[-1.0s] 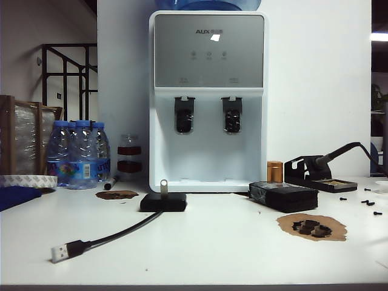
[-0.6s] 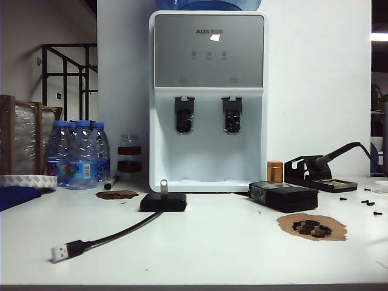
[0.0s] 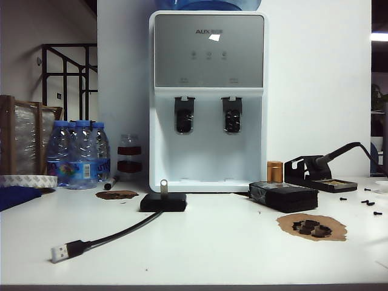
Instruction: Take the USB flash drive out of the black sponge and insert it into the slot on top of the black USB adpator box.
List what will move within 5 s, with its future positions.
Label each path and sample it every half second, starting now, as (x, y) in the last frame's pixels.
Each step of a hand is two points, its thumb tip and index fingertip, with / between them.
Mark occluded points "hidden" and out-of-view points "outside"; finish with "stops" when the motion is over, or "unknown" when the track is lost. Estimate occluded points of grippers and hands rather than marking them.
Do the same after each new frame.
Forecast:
black sponge block with tape: (283, 196) (283, 196) (283, 196) (283, 196) (283, 196) (283, 196) (283, 196) (283, 196) (283, 196) (283, 196) (289, 175)
human hand: outside outside outside outside outside outside outside outside outside (308, 163)/(304, 156) (300, 167)/(283, 154)

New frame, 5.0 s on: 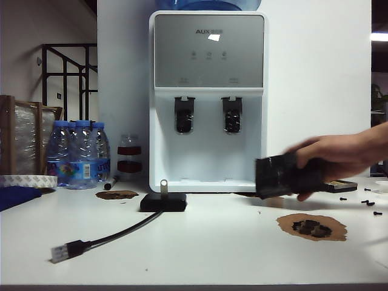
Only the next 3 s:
silver USB flash drive: (164, 189) (164, 189) (164, 189) (164, 189) (168, 171) (275, 168) (288, 181)
black sponge block with tape: (289, 175) (287, 199) (295, 200) stops
human hand: (299, 167)/(283, 154) (267, 168)/(255, 166) (268, 166)/(249, 175) (177, 183)/(173, 182) (168, 165)/(166, 160) (273, 164)/(270, 160) (284, 174)/(283, 169)

